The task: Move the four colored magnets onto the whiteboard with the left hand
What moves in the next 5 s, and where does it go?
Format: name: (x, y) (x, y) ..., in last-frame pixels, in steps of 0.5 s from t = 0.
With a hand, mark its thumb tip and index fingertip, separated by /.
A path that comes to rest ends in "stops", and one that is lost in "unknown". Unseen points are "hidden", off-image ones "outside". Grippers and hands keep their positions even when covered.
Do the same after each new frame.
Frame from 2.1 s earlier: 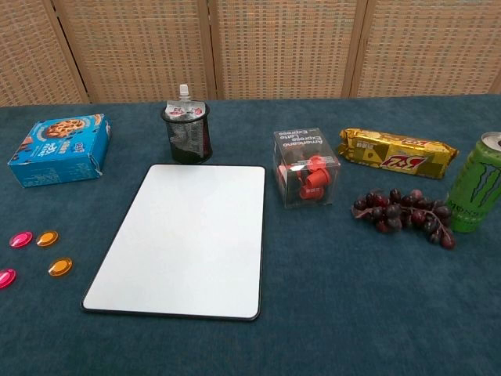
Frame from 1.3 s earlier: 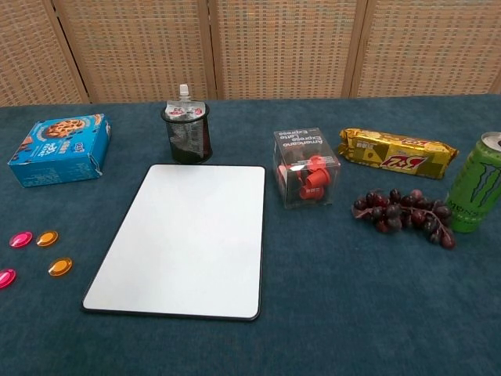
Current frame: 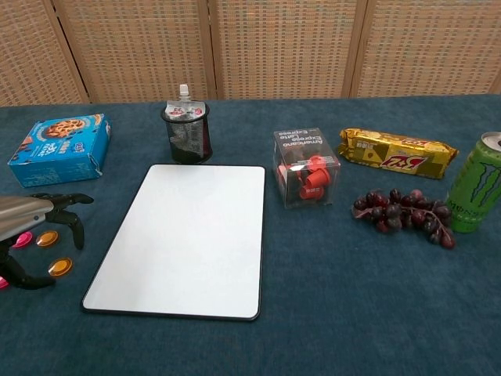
orange round magnet: (60, 267) (59, 268) (59, 260) (126, 269) (177, 286) stops
pink round magnet: (5, 279) (5, 279) (5, 279) (5, 279) hidden (5, 279) (5, 279) (5, 279) (4, 279) (6, 277) (41, 261)
silver and black robot hand: (54, 281)/(80, 248) (56, 281)/(67, 258) (56, 273)/(68, 250) (121, 284)/(136, 258) (135, 293)/(170, 236) (48, 272)/(67, 243) (0, 289)/(8, 257) (0, 292)/(8, 260) (0, 294)/(13, 266) (4, 291)/(16, 269) (39, 275)/(53, 252)

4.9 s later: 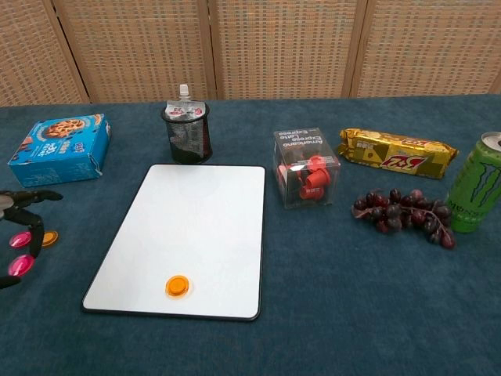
pink round magnet: (21, 266) (121, 242) (168, 245) stops
orange round magnet: (47, 238) (47, 238) (47, 238) (47, 238) (47, 238) (47, 238) (46, 240) (60, 239) (101, 271) (136, 281) (143, 282)
silver and black robot hand: (19, 280)/(34, 256) (121, 256)/(132, 234) (162, 244)/(187, 191) (85, 229)/(104, 201) (37, 241)/(54, 219) (38, 246)/(55, 225) (39, 249)/(51, 230) (53, 249)/(65, 230) (93, 283)/(109, 259) (128, 292)/(142, 270) (135, 293)/(151, 268)

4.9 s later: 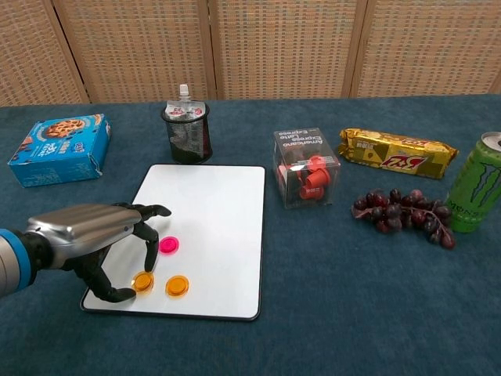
pink round magnet: hidden hidden hidden (21, 240) (21, 240) (21, 240) (21, 240) (22, 240) (52, 225) (110, 227) (133, 236)
silver and black robot hand: (135, 293)/(148, 270) (138, 293)/(164, 258) (78, 269)/(110, 233) (2, 250)/(32, 216) (7, 250)/(31, 222) (7, 253)/(27, 229) (11, 251)/(27, 231) (15, 250)/(28, 231) (45, 235)/(58, 216) (103, 238)/(115, 218) (128, 246)/(138, 227)

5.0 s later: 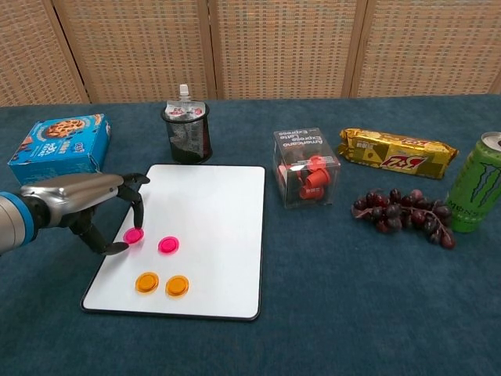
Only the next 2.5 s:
silver and black robot hand: (128, 246)/(138, 227) (131, 250)/(141, 232) (133, 250)/(142, 232) (132, 250)/(142, 232) (122, 244)/(147, 188) outside

